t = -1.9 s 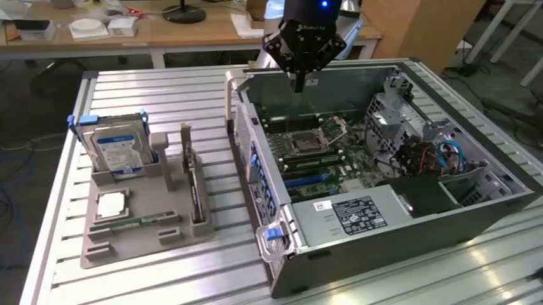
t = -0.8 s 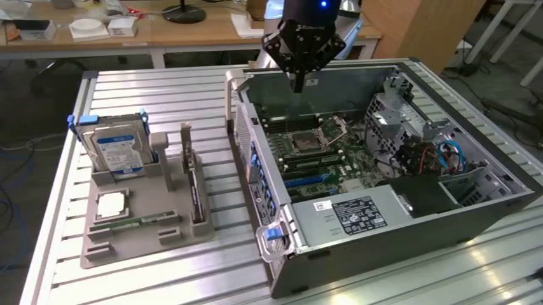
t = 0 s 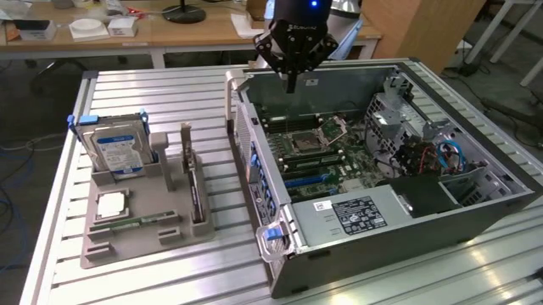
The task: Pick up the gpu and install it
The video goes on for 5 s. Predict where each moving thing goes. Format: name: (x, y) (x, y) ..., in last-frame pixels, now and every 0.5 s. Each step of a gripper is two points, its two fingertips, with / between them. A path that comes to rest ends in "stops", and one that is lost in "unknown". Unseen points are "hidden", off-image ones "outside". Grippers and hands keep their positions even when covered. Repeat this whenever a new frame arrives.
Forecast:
black two-finger gripper: (288, 92)/(293, 92) (280, 93)/(285, 93) (272, 94)/(277, 94) (265, 94)/(270, 94) (255, 95)/(260, 95) (247, 96)/(252, 96) (238, 97)/(243, 97) (229, 97)/(234, 97) (218, 98)/(223, 98) (208, 99)/(213, 99) (199, 100)/(204, 100)

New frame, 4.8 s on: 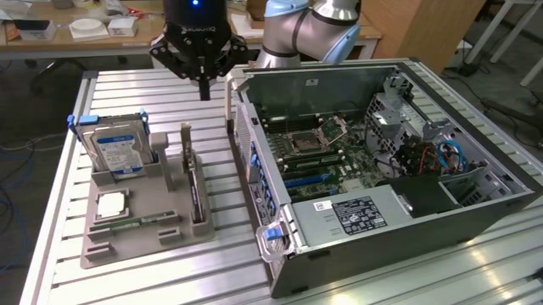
black two-finger gripper: (203, 100)/(208, 100) (192, 101)/(197, 101) (184, 102)/(189, 102) (178, 103)/(183, 103) (172, 103)/(177, 103) (170, 103)/(175, 103) (168, 103)/(176, 103) (162, 103)/(182, 102) (156, 103)/(187, 101) (152, 104)/(190, 101) (152, 105)/(190, 101)

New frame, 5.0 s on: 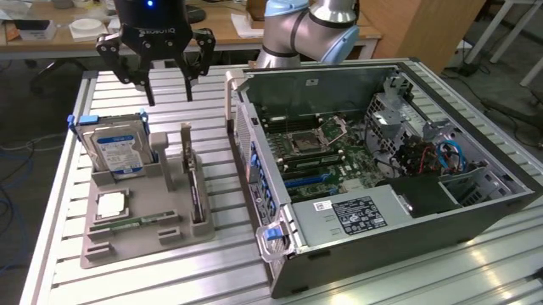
black two-finger gripper: (152, 105)/(190, 101) (152, 108)/(191, 103) (153, 112)/(191, 107) (154, 119)/(192, 114) (156, 131)/(193, 124) (159, 136)/(196, 130) (162, 141)/(199, 135) (164, 146)/(200, 140) (166, 151)/(202, 145) (168, 156)/(203, 150) (170, 162)/(205, 156)

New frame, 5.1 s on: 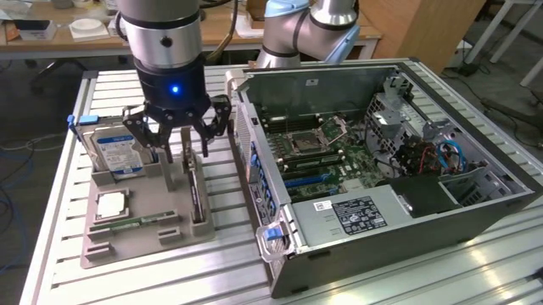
black two-finger gripper: (171, 163)/(205, 157) (172, 170)/(207, 163) (174, 175)/(208, 168) (175, 178)/(209, 172) (176, 181)/(210, 175) (178, 184)/(211, 178) (178, 188)/(211, 182) (179, 191)/(212, 185) (180, 194)/(212, 188) stops

